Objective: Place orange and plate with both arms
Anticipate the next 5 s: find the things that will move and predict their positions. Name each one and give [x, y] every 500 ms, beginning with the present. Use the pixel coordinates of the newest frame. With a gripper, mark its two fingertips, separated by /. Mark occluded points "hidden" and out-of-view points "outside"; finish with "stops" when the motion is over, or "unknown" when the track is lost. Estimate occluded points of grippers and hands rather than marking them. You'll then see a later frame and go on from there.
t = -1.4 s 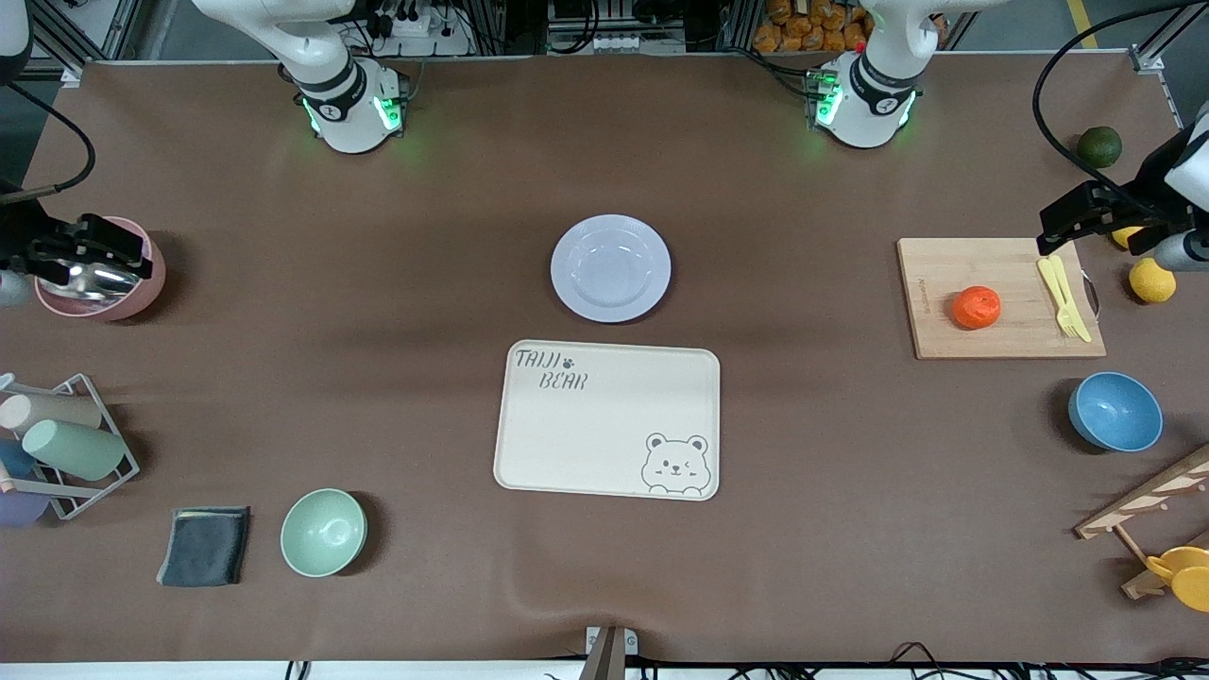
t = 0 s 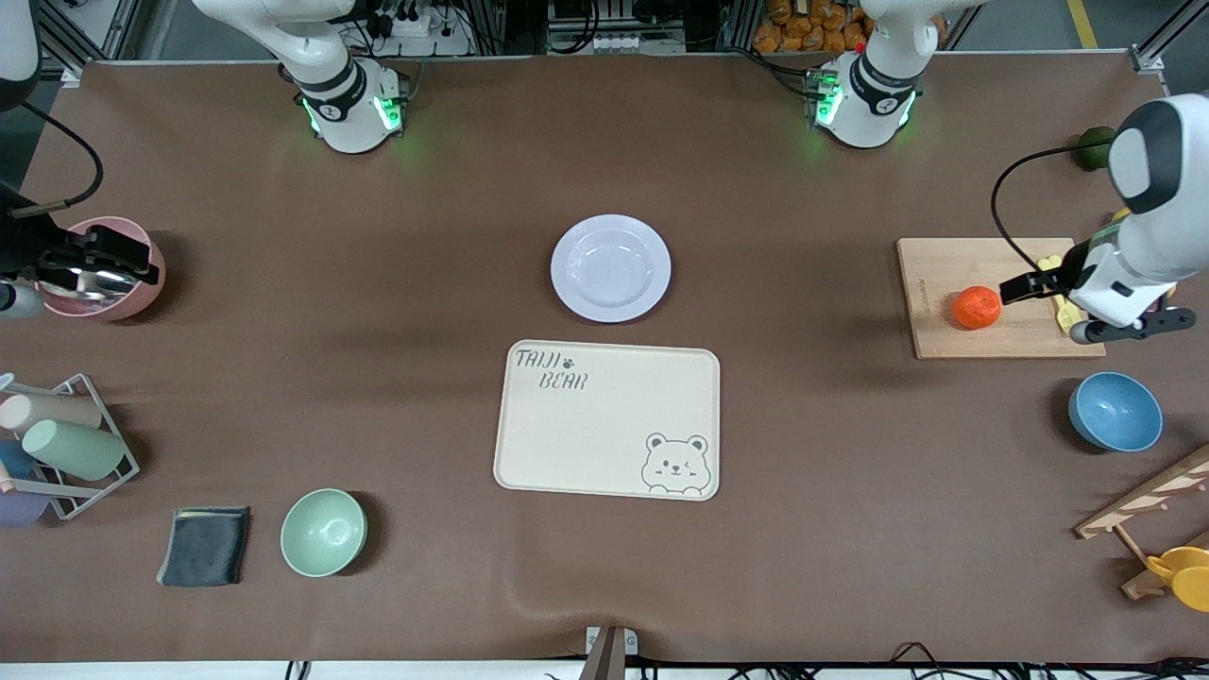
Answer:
orange: [975, 306] [975, 306] [975, 306] [975, 306] [975, 306] [928, 318] [880, 330] [808, 327] [737, 306] hidden hidden
robot's left gripper: [1007, 299]/[1066, 289] [975, 300]/[1025, 289] [971, 306]/[1021, 298] [959, 310]/[1008, 302] [954, 312]/[1000, 306] [957, 314]/[993, 309] [907, 341]/[944, 340] [790, 331]/[829, 326] [674, 294]/[710, 283] [609, 265]/[643, 251] [594, 271]/[625, 256]
robot's right gripper: [79, 283]/[153, 277] [83, 285]/[156, 279] [111, 291]/[179, 285] [152, 305]/[212, 300] [182, 307]/[235, 302] [223, 307]/[265, 305] [247, 312]/[284, 310] [249, 314]/[286, 312] [262, 314]/[299, 309] [263, 319]/[301, 316] [306, 338]/[333, 336]

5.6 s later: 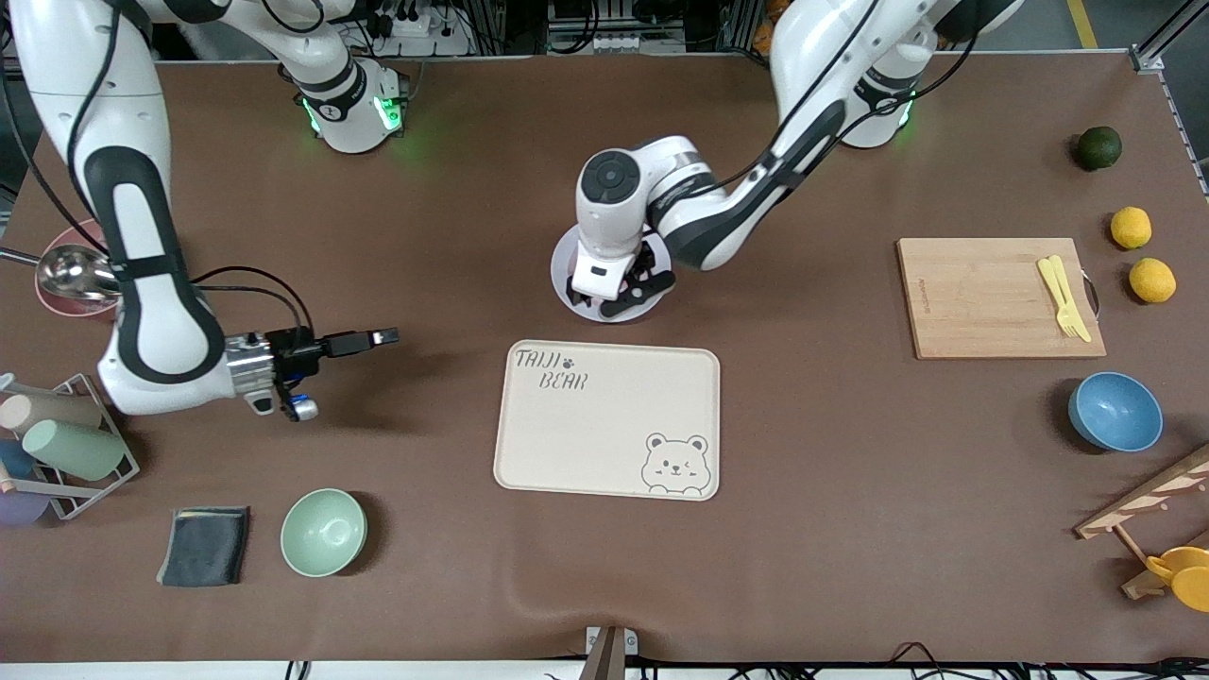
orange: hidden [608, 266] [608, 266] [608, 266] [608, 266] [608, 266] [614, 272] [629, 281] [638, 274] [642, 298] [620, 369]
white round plate: [610, 268] [610, 268] [610, 268] [610, 268] [610, 268] [610, 268] [611, 268] [614, 268] [617, 267] [621, 288] [604, 356]
robot's left gripper: [587, 299]/[631, 277] [672, 344]/[723, 316] [816, 370]/[874, 343] [921, 349]/[986, 329] [1038, 294]/[1114, 285] [1056, 265]/[1133, 259] [1047, 263]/[1125, 258] [1043, 259]/[1121, 254] [1039, 259]/[1116, 254] [1027, 260]/[1105, 257] [1027, 261]/[1105, 258]
robot's right gripper: [380, 335]/[395, 334] [419, 334]/[431, 326] [478, 321]/[489, 312] [514, 304]/[524, 294] [542, 295]/[554, 285] [554, 287]/[563, 279] [561, 281]/[564, 278] [564, 277]/[565, 276] [566, 271]/[566, 270] [570, 292]/[570, 292] [542, 353]/[542, 353]

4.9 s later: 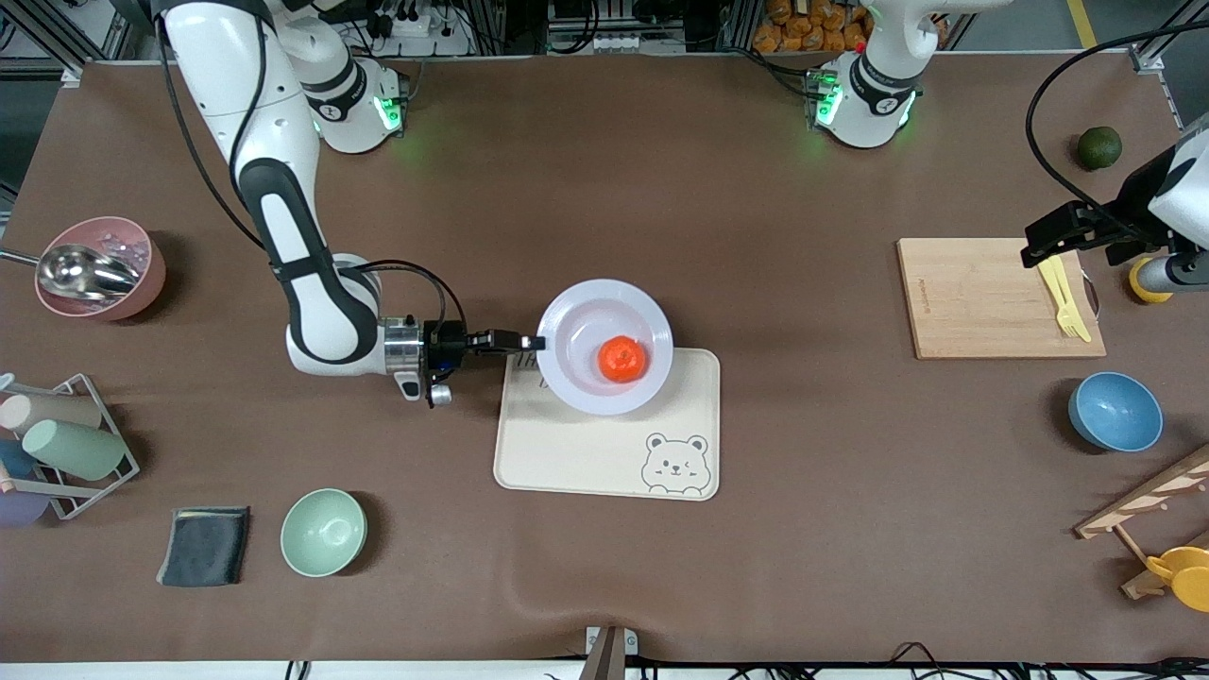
orange: [622, 359] [616, 410] [615, 415] stops
white round plate: [604, 346] [601, 395] [600, 402] [599, 407] stops
robot's right gripper: [546, 343]/[547, 343] [543, 384]/[543, 384] [551, 397]/[552, 397] [543, 398]/[550, 398] [515, 395]/[535, 394] [441, 372]/[469, 369] [303, 343]/[345, 334] [181, 322]/[227, 301] [67, 294]/[124, 270] [40, 237]/[113, 225] [44, 234]/[125, 228]

